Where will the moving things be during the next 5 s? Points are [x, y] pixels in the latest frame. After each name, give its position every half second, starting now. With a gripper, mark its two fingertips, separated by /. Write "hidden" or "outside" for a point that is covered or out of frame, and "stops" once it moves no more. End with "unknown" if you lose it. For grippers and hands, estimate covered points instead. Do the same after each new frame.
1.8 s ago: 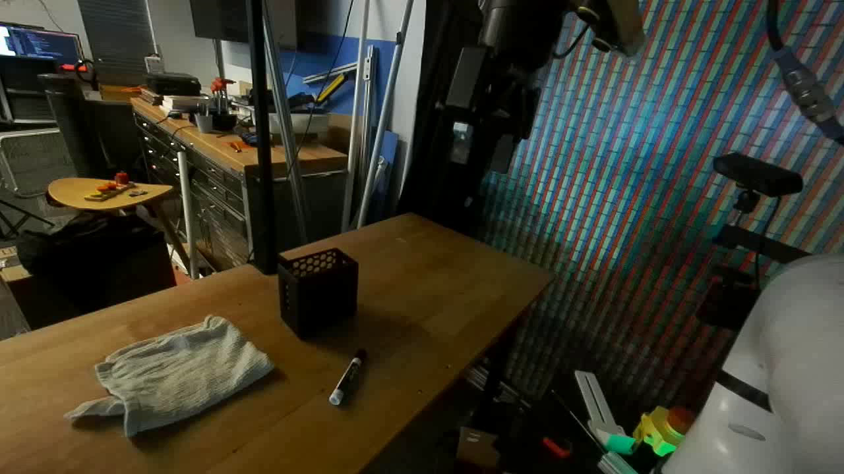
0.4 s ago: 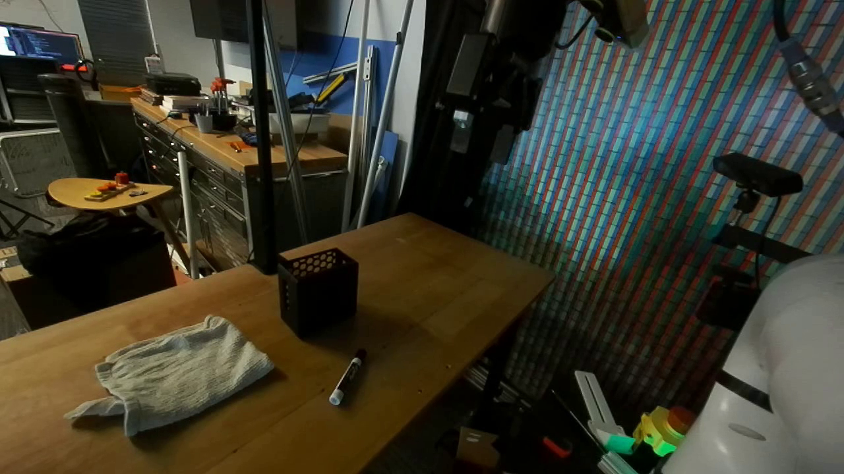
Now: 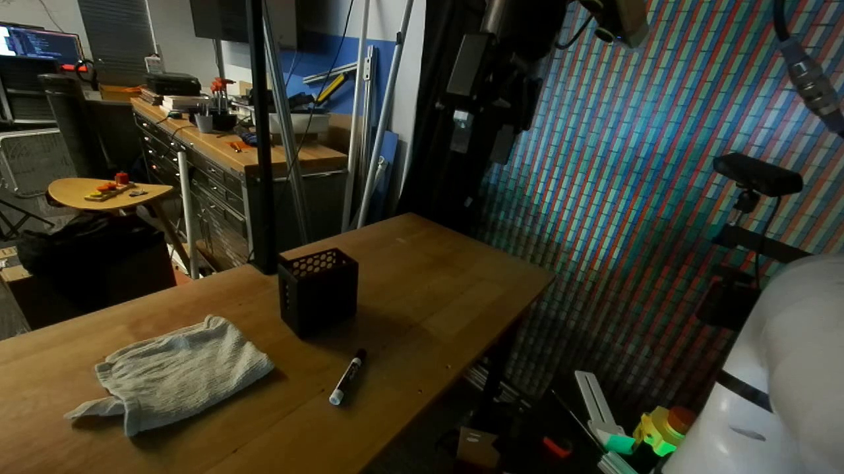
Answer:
gripper: [498, 162]/[463, 154] [498, 162]/[463, 154] [498, 162]/[463, 154] [498, 162]/[463, 154] [498, 162]/[463, 154] [498, 162]/[463, 154] [498, 168]/[462, 162] [469, 179]/[431, 180] [418, 167]/[380, 177] [349, 157]/[299, 172] [287, 164]/[229, 182]

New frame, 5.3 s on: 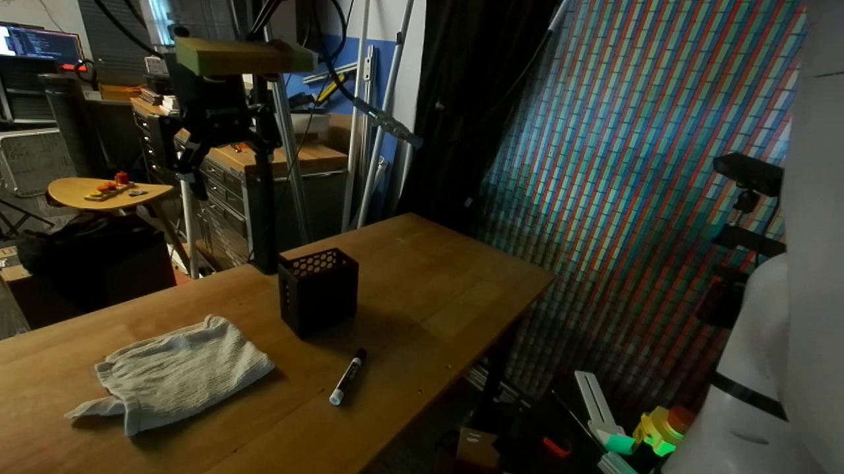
light grey cloth: [178, 377] [178, 377] [178, 377] [178, 377] [178, 377] [179, 376] [180, 374] [181, 372] [182, 371] [185, 351] [190, 296]
gripper: [266, 179]/[208, 196] [244, 205]/[186, 225] [226, 239]/[170, 263] [217, 274]/[165, 302] [218, 312]/[171, 344] [219, 335]/[175, 369] [216, 346]/[177, 376] [204, 357]/[190, 368] [202, 359]/[193, 366] [197, 338]/[188, 345] [186, 277]/[175, 283]

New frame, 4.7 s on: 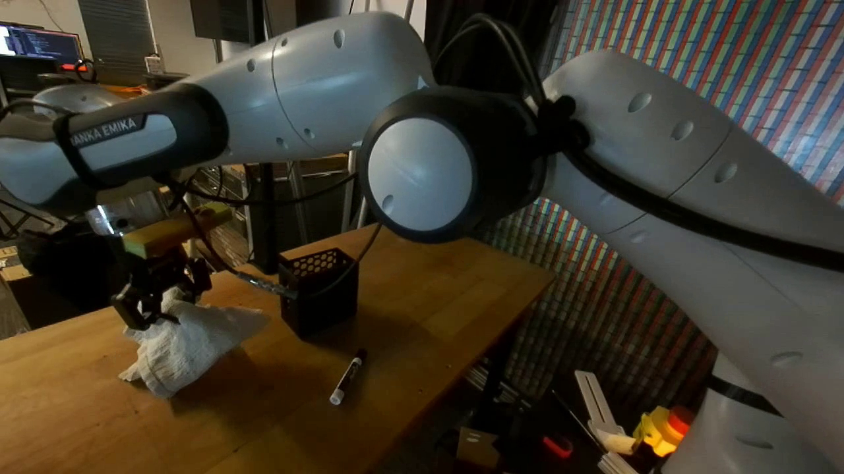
light grey cloth: [186, 342] [191, 272] [249, 235] [309, 217] [318, 245] [319, 263] [315, 271] stops
gripper: [193, 321]/[183, 328] [190, 254]/[179, 259] [257, 200]/[248, 204] [312, 200]/[303, 203] [321, 233]/[313, 236] [329, 255]/[321, 258] [318, 263]/[310, 266] [320, 281]/[313, 284] [323, 280]/[316, 283] [324, 276]/[320, 278] [334, 266]/[315, 274]

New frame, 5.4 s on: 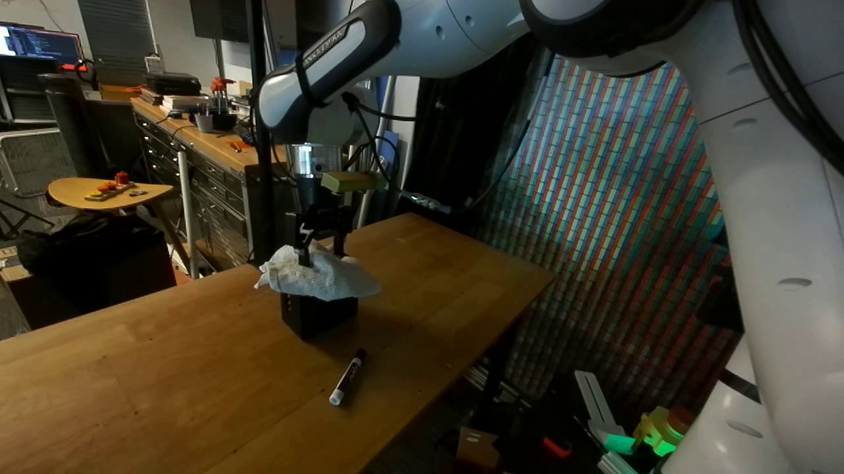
gripper: [340, 256]/[309, 267] [335, 236]/[304, 245] [322, 236]/[309, 240] [310, 246]/[309, 246] [313, 256]/[312, 256] [319, 267]/[318, 267] [323, 289]/[322, 290] [320, 295]/[319, 295] [320, 291]/[319, 292] [314, 269]/[313, 269] [312, 248]/[311, 249]

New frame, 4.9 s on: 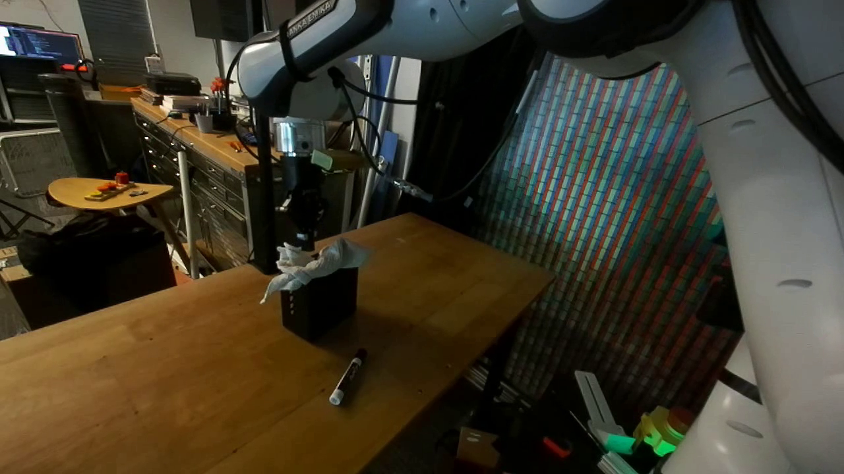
light grey cloth: [315, 267] [315, 267] [315, 267] [315, 267] [315, 267] [314, 269] [312, 274] [308, 281] [300, 289] stops
gripper: [311, 250]/[310, 251] [320, 240]/[319, 240] [319, 229]/[318, 230] [322, 244]/[320, 245] [327, 256]/[326, 257] [325, 263]/[324, 263] [323, 273]/[322, 273] [319, 287]/[318, 287] [312, 309]/[311, 309] [311, 308]/[310, 309] [309, 271]/[309, 272]

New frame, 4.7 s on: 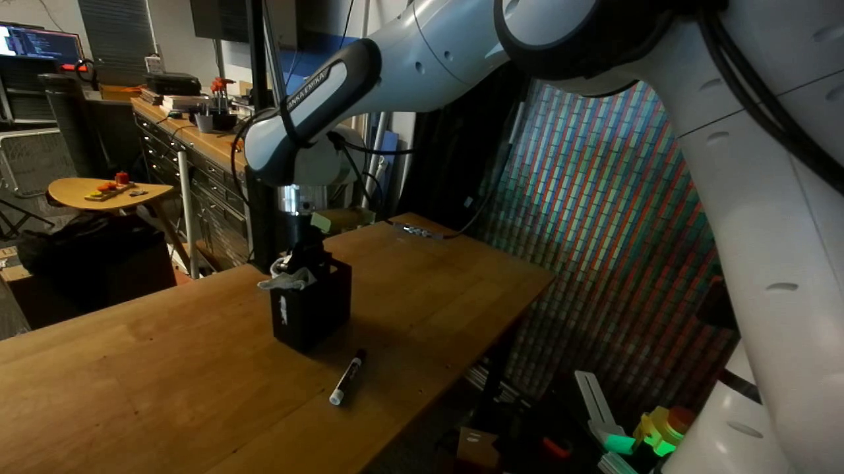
gripper: [310, 303]/[309, 303] [307, 252]/[306, 253] [272, 233]/[270, 233] [248, 237]/[245, 238] [258, 257]/[253, 265] [272, 259]/[260, 280] [276, 250]/[265, 274] [273, 257]/[262, 283] [273, 267]/[264, 288] [275, 277]/[273, 283] [280, 285]/[279, 287]

